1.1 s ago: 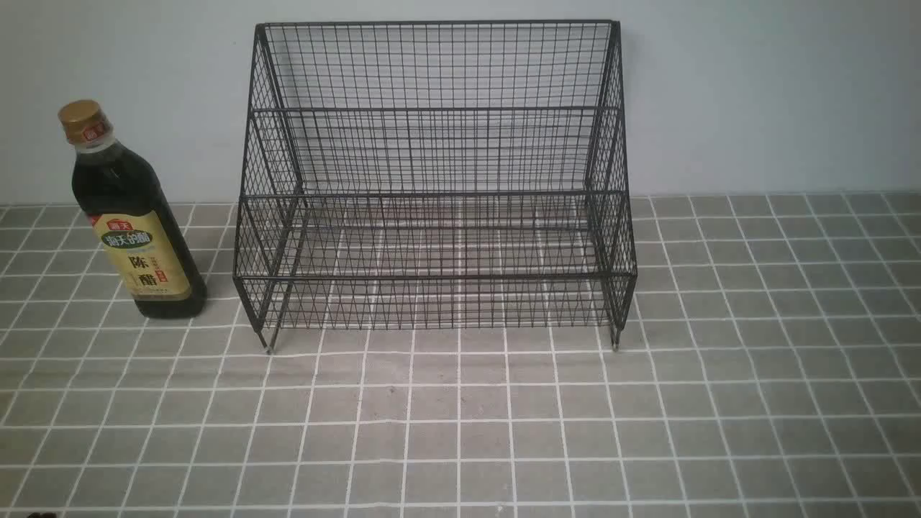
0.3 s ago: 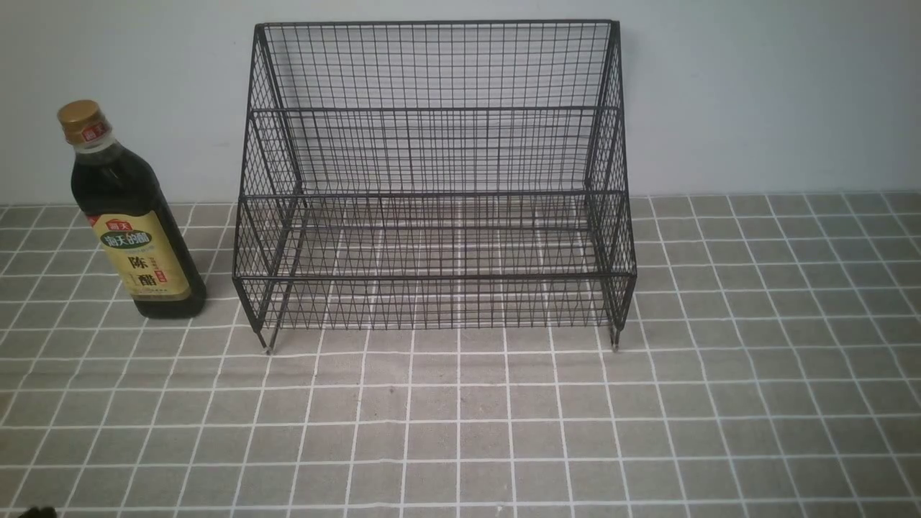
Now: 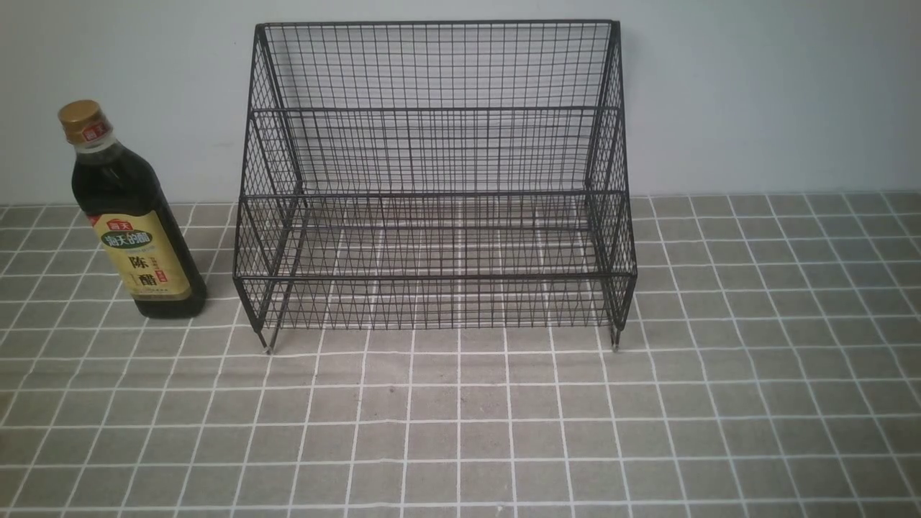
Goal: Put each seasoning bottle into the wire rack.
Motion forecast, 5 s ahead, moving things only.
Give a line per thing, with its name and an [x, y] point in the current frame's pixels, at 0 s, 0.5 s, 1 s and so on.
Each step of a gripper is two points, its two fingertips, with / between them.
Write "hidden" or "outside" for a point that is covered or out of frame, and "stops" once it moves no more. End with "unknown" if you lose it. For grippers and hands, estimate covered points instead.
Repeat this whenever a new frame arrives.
dark vinegar bottle with yellow label: [138, 217] [138, 217] [138, 217] [138, 217] [140, 218] [106, 208] [69, 161] [125, 116] [228, 142] [250, 176] [264, 198]
robot's left gripper: outside outside outside/[44, 170] [13, 116]/[92, 105] [67, 120]/[137, 112] [77, 124]/[121, 121] outside/[30, 6] outside outside [191, 39]/[231, 32] [227, 90]/[263, 85]

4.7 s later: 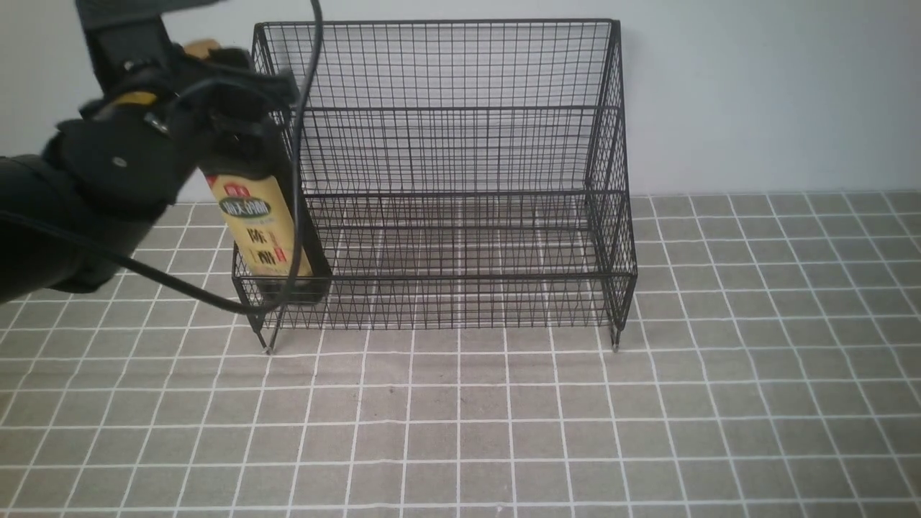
dark vinegar bottle with yellow label: [256, 190] [269, 203] [273, 207] [281, 208] stops
robot's left gripper: [209, 67]/[248, 61] [225, 86]/[265, 81] [227, 68]/[275, 65] outside [215, 110]/[215, 110] [124, 404]/[124, 404] [51, 512]/[51, 512] outside outside outside outside

